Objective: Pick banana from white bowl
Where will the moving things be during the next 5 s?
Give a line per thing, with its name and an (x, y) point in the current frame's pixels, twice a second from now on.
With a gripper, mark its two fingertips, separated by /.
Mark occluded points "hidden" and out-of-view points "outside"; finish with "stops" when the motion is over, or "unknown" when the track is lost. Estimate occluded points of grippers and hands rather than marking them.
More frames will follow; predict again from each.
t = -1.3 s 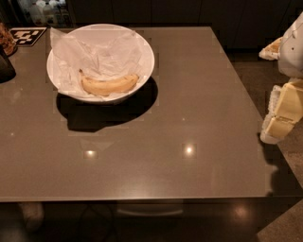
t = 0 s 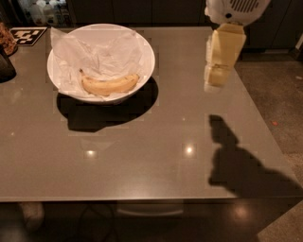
robot gripper: (212, 90)/(209, 43) (202, 84)/(201, 38) (183, 71)/(182, 26) (167, 58)/(165, 15) (161, 56)/(160, 13) (136, 59)/(133, 19) (122, 65)/(120, 28) (116, 74)/(116, 37) (117, 80)/(116, 45) (117, 86)/(116, 52) (117, 94)/(116, 60)

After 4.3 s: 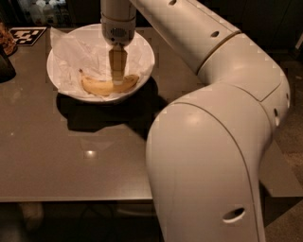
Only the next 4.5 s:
yellow banana: (109, 86) (109, 86) (109, 86) (109, 86) (109, 85) (108, 85) (107, 81) (107, 77) (107, 78) (109, 79)
robot gripper: (117, 84)/(116, 50) (117, 91)/(116, 58) (117, 94)/(117, 65) (118, 95)/(117, 71) (117, 94)/(117, 74) (117, 93)/(117, 75) (117, 89)/(117, 72) (120, 85)/(118, 68) (123, 86)/(119, 68) (126, 90)/(122, 68)

